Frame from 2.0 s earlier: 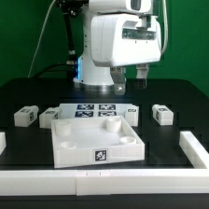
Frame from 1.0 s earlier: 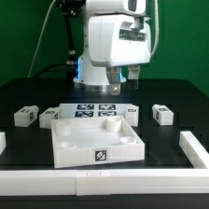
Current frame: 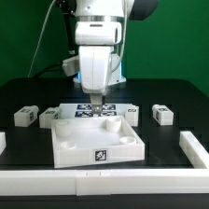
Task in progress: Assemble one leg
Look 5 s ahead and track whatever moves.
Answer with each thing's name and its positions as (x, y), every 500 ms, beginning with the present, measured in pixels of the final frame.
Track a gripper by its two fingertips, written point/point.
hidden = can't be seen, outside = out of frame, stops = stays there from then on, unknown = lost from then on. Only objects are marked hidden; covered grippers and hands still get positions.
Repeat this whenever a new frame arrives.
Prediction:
white square tabletop: (95, 140) (95, 140) (95, 140) (95, 140) (95, 140) (95, 139) (94, 138) (107, 142) (130, 147) (133, 149) (140, 151)
gripper: (97, 112)/(99, 105) (102, 117)/(93, 109) (104, 118)/(96, 110) (97, 125)/(90, 116) (94, 128)/(89, 120) (91, 125)/(91, 124) (91, 124)/(91, 124) (102, 128)/(102, 128) (130, 133)/(129, 132) (128, 135)/(128, 134) (141, 136)/(140, 135)

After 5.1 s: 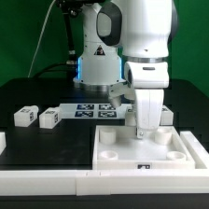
white square tabletop: (142, 151) (148, 154) stops
gripper: (141, 136)/(141, 135) (141, 138)/(141, 137) (143, 140)/(139, 135) (145, 144)/(137, 132) (147, 122)/(141, 113) (145, 120)/(143, 111) (145, 116)/(162, 110) (158, 111)/(185, 108) (153, 109)/(179, 106) (146, 110)/(171, 109) (151, 110)/(176, 109)

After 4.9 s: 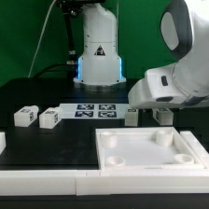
white table leg with tags: (163, 115) (163, 115) (163, 115) (162, 115) (161, 115) (161, 109) (164, 108) (166, 103) (173, 91) (174, 92) (164, 98)
gripper: (150, 111)/(175, 109) (149, 113)/(173, 112) (148, 114)/(172, 113) (152, 114)/(167, 113) (154, 114)/(165, 114) (153, 103)/(164, 103) (157, 108)/(169, 107) (157, 104)/(169, 103) (170, 88)/(182, 86) (166, 93)/(179, 91) (154, 100)/(167, 99)

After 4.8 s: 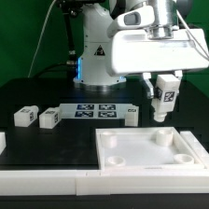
white table leg with tags: (165, 97) (162, 100) (174, 108) (187, 115) (187, 118) (183, 124) (185, 130) (187, 135) (186, 139) (184, 140) (184, 140)
gripper: (155, 98)/(169, 97) (154, 100)/(167, 99) (161, 103)/(176, 102) (180, 118)/(196, 116) (178, 119)/(193, 117) (171, 126)/(186, 124) (176, 131)/(191, 129) (177, 137)/(192, 134) (175, 141)/(190, 139) (170, 142)/(195, 139) (166, 141)/(200, 136)

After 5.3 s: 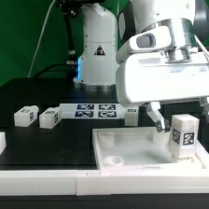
white square tabletop: (145, 154) (145, 154) (145, 154) (147, 153) (149, 152) stops
gripper: (168, 130)/(203, 126) (165, 132)/(200, 127) (166, 131)/(201, 124) (176, 131)/(196, 127) (177, 131)/(194, 129) (180, 129)/(198, 132) (181, 128)/(202, 133) (169, 131)/(207, 129) (171, 138)/(202, 128) (177, 136)/(196, 130) (177, 135)/(196, 134)

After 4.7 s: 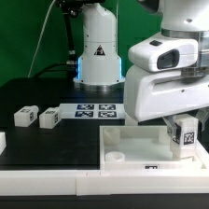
gripper: (178, 135)/(194, 131) (178, 134)/(197, 136) (174, 133)/(202, 137) (171, 135)/outside (172, 141)/(200, 129) (176, 140)/(193, 131) (176, 137)/(193, 135) (177, 134)/(195, 138) (170, 132)/(203, 140) (168, 136)/outside (171, 140)/(201, 130)

